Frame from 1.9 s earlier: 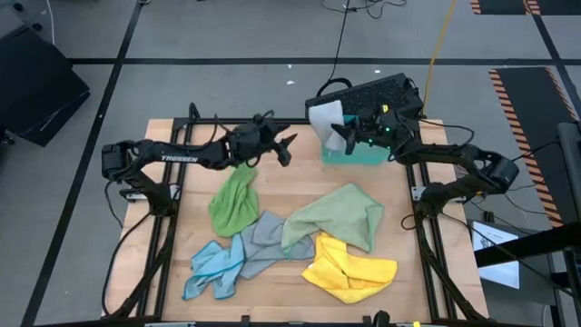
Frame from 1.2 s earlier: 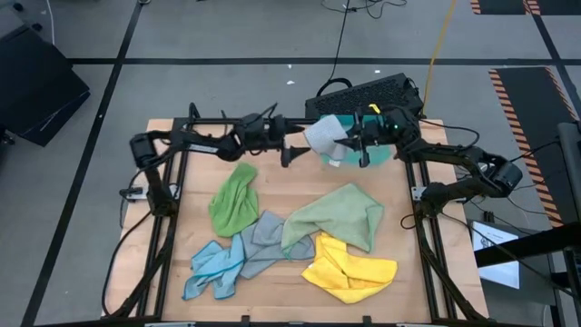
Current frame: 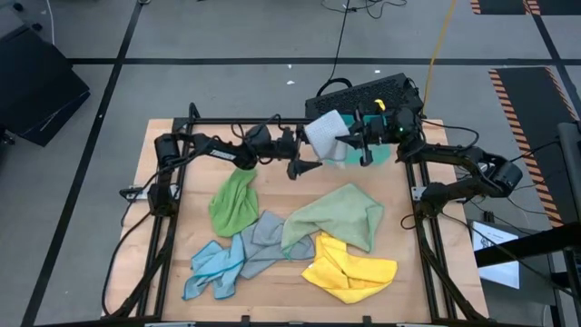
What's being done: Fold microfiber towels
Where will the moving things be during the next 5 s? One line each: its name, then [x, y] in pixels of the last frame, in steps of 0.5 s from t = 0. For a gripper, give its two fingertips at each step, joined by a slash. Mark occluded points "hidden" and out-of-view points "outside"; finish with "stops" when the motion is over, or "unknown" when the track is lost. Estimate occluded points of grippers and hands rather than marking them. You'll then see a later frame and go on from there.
robot's left gripper: [325, 142]/[322, 163] [327, 137]/[328, 150] [325, 138]/[325, 139] [324, 139]/[324, 139] [320, 134]/[322, 136] [310, 131]/[319, 142] [309, 126]/[316, 136] [311, 126]/[317, 136] [311, 127]/[318, 137] [312, 130]/[318, 140] [310, 134]/[316, 145]
robot's right gripper: [335, 135]/[335, 134] [334, 136]/[333, 135] [332, 140]/[331, 138] [330, 139]/[331, 135] [332, 133]/[332, 132] [337, 127]/[337, 127] [339, 131]/[339, 131] [338, 137]/[339, 137] [344, 134]/[350, 131] [338, 131]/[339, 130] [341, 135]/[342, 135]

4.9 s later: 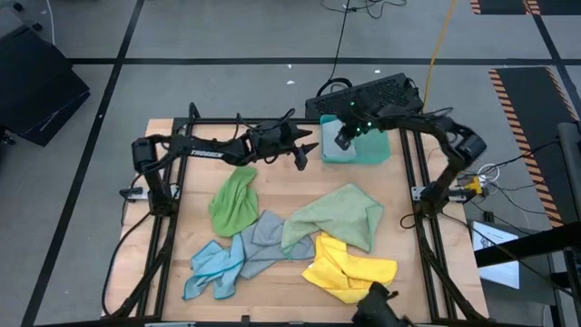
robot's left gripper: [311, 133]/[317, 143] [310, 141]/[315, 152] [309, 142]/[314, 153] [309, 142]/[314, 153] [309, 142]/[314, 154] [309, 141]/[314, 153] [309, 143]/[313, 155] [310, 144]/[315, 156] [312, 147]/[316, 158] [300, 156]/[305, 167] [297, 184]/[302, 196]
robot's right gripper: [340, 133]/[340, 133] [339, 132]/[339, 132] [350, 131]/[350, 131] [343, 140]/[343, 140] [349, 124]/[349, 124] [340, 130]/[340, 130] [338, 125]/[338, 125] [323, 137]/[323, 137] [322, 133]/[322, 133] [339, 138]/[339, 138] [353, 156]/[353, 156]

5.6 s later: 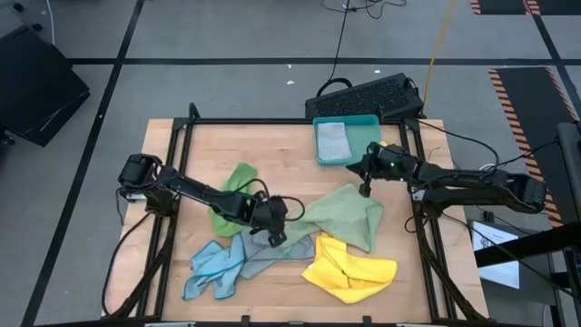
gray microfiber towel: [270, 243] [270, 243] [270, 243] [270, 243] [270, 242] [271, 240] [271, 234] [270, 214] [273, 205] [278, 207] [281, 208]
robot's left gripper: [278, 213]/[284, 224] [268, 224]/[275, 235] [262, 230]/[270, 239] [265, 239]/[273, 248] [264, 230]/[272, 241] [258, 223]/[266, 239] [264, 221]/[264, 222] [269, 200]/[269, 201] [273, 196]/[273, 198] [278, 200]/[278, 200] [282, 201]/[282, 202]
robot's right gripper: [345, 167]/[345, 167] [340, 177]/[340, 177] [340, 194]/[340, 194] [340, 199]/[340, 199] [340, 199]/[340, 199] [343, 203]/[343, 203] [341, 191]/[341, 191] [340, 193]/[340, 192] [324, 195]/[325, 189] [303, 205]/[304, 198] [300, 212]/[301, 205]

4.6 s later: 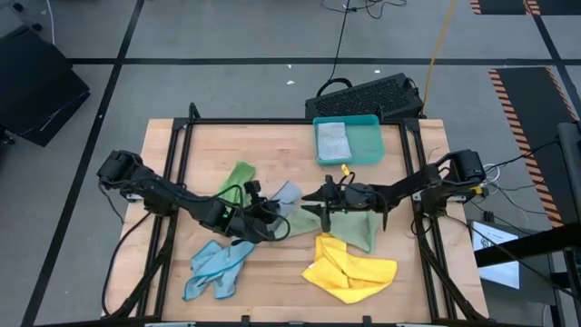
gray microfiber towel: [279, 207] [282, 208] [285, 207] [289, 207] [291, 209] [295, 217] [300, 223] [300, 221] [299, 216] [299, 211] [299, 210]
robot's left gripper: [280, 200]/[281, 201] [282, 202]/[282, 202] [283, 206]/[283, 206] [290, 200]/[290, 200] [288, 197]/[289, 200] [282, 214]/[283, 217] [284, 224]/[289, 237] [289, 220]/[295, 234] [291, 208]/[298, 225] [290, 199]/[297, 215] [293, 192]/[298, 201]
robot's right gripper: [300, 205]/[301, 199] [301, 217]/[301, 210] [301, 222]/[303, 209] [298, 216]/[300, 203] [293, 219]/[293, 218] [312, 218]/[312, 218] [316, 219]/[316, 218] [315, 218]/[315, 217] [312, 203]/[312, 202] stops

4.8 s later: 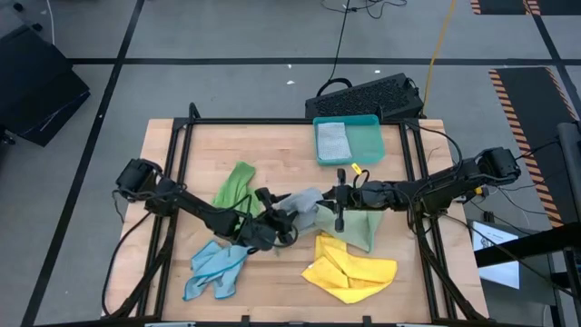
gray microfiber towel: [299, 210] [299, 210] [300, 212] [300, 214] [301, 216] [296, 221] [295, 225] [295, 224] [294, 219] stops
robot's left gripper: [291, 193]/[299, 208] [295, 195]/[296, 196] [293, 193]/[294, 193] [296, 196]/[297, 196] [302, 208]/[303, 209] [295, 215]/[295, 216] [295, 214]/[295, 215] [294, 207]/[295, 207] [290, 188]/[291, 189] [288, 186]/[289, 187] [294, 194]/[294, 195]
robot's right gripper: [312, 199]/[312, 198] [312, 200]/[312, 199] [321, 214]/[322, 204] [327, 226]/[328, 214] [328, 222]/[328, 216] [333, 228]/[332, 221] [331, 231]/[331, 217] [324, 241]/[324, 225] [310, 242]/[313, 227] [306, 242]/[307, 229] [298, 212]/[303, 201]

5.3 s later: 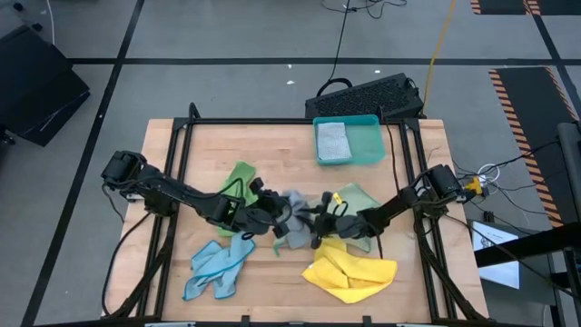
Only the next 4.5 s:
gray microfiber towel: [295, 218] [301, 217] [307, 215] [307, 216] [306, 216] [305, 216] [305, 216] [305, 216] [308, 216] [311, 215]
robot's right gripper: [297, 215]/[298, 210] [313, 218]/[313, 218] [327, 205]/[327, 204] [326, 222]/[327, 210] [305, 237]/[307, 225] [309, 229]/[311, 216] [307, 228]/[309, 219] [310, 222]/[310, 221] [321, 214]/[321, 214] [334, 215]/[334, 214]

